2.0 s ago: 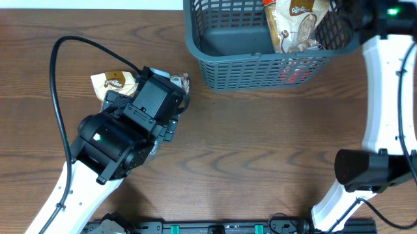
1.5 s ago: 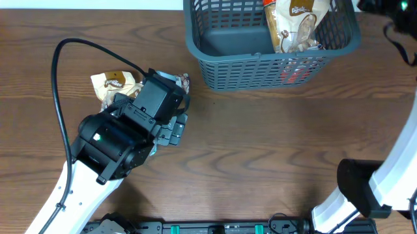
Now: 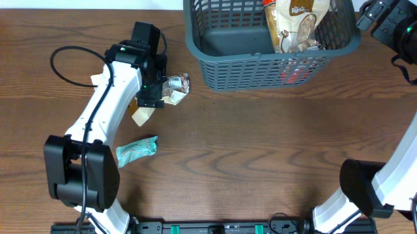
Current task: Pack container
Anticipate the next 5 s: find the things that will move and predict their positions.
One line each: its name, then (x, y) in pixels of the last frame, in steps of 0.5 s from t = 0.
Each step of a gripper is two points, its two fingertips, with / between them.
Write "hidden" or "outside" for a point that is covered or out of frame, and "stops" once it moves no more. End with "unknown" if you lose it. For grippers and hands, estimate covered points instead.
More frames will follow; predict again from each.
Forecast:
beige snack pouch with white label: (158, 99) (158, 99) (158, 99) (158, 99) (158, 99) (159, 99) (160, 103) (163, 73) (186, 24) (220, 12) (220, 23)
robot's left gripper: (158, 102)/(160, 71) (163, 107)/(161, 78) (157, 111)/(154, 85) (150, 113)/(147, 87) (158, 111)/(156, 85) (159, 115)/(157, 91) (160, 103)/(161, 102) (157, 71)/(157, 70) outside outside (209, 6)/(210, 5)
robot's right gripper: (368, 9)/(406, 36) (354, 23)/(392, 48) (353, 25)/(390, 50) (353, 25)/(390, 50) (352, 25)/(389, 50) (352, 25)/(389, 50) (352, 25)/(389, 50) (352, 25)/(389, 50) (350, 25)/(387, 49) (346, 25)/(383, 49) (344, 25)/(381, 49)

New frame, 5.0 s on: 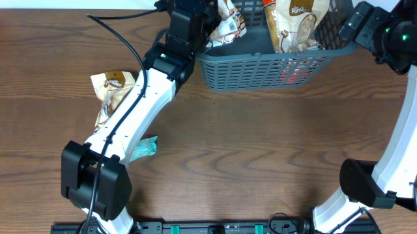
beige snack pouch with white label: (220, 23) (215, 30) (240, 47) stops
robot's left gripper: (209, 6)/(210, 5) (203, 14)/outside (202, 8)/outside (116, 35)/(143, 12) (57, 75)/(87, 43) (51, 78)/(82, 46) (74, 82)/(110, 71) (83, 96)/(117, 90) (96, 105)/(127, 101) (97, 98)/(127, 95) (101, 108)/(130, 105)
robot's right gripper: (344, 25)/(381, 49) (344, 25)/(381, 49) (344, 25)/(381, 48) (348, 27)/(387, 48) (402, 34)/outside (411, 37)/outside (407, 35)/outside stops

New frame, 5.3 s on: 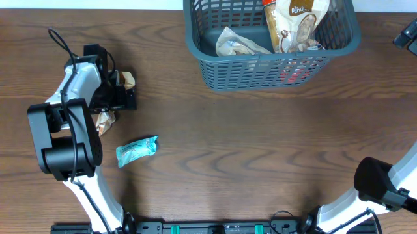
beige snack pouch with brown logo: (111, 101) (117, 98) (130, 81) (147, 27) hidden hidden (251, 43) (252, 46) stops
robot's left gripper: (103, 112)/(131, 109) (117, 108)/(119, 107) (127, 104)/(128, 104) (155, 20)/(156, 20) outside (245, 12)/(251, 13) (241, 9)/(254, 11) (165, 0)/(198, 0) (96, 107)/(131, 79) (119, 147)/(125, 109) (133, 164)/(134, 132)

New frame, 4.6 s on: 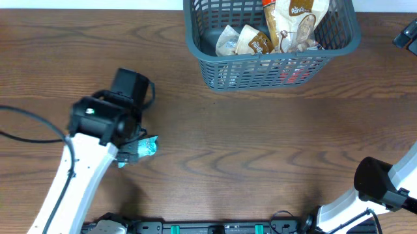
small teal packet: (137, 151) (137, 151) (137, 151) (137, 151) (137, 153) (139, 150) (148, 104) (177, 35) (214, 8) (226, 15) (222, 28)
robot's left gripper: (126, 150)/(130, 113) (133, 165)/(133, 133) (139, 161)/(136, 131) (142, 164)/(140, 139) (141, 164)/(140, 148) (141, 154)/(141, 152) (146, 97)/(147, 96) (156, 7)/(158, 6) outside (220, 5)/(221, 4) (211, 10)/(228, 4)

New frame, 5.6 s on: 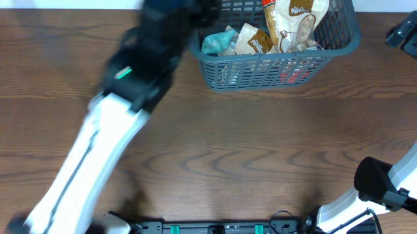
robot's left gripper: outside (61, 66)/(105, 61) (35, 105)/(94, 100) stops
robot's right gripper: (392, 33)/outside (369, 39)/(410, 55) (351, 103)/(396, 114) (351, 106)/(394, 118) (351, 106)/(394, 118) (368, 85)/outside (324, 80)/(371, 72) (297, 111)/(336, 104) (295, 126)/(333, 119) (292, 128)/(329, 122) (295, 130)/(328, 130)

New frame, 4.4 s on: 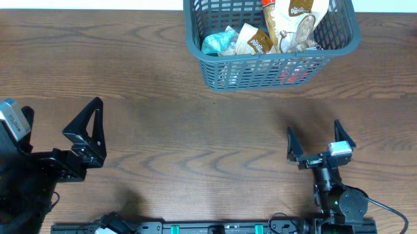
robot's left gripper: (35, 105)/(94, 101) (35, 105)/(94, 101) (35, 105)/(94, 101) (35, 105)/(94, 101) (35, 108)/(92, 98) (67, 96)/(119, 100) (78, 117)/(122, 117) (85, 123)/(127, 123) (92, 125)/(131, 124) (102, 132)/(137, 132) (102, 132)/(138, 132)

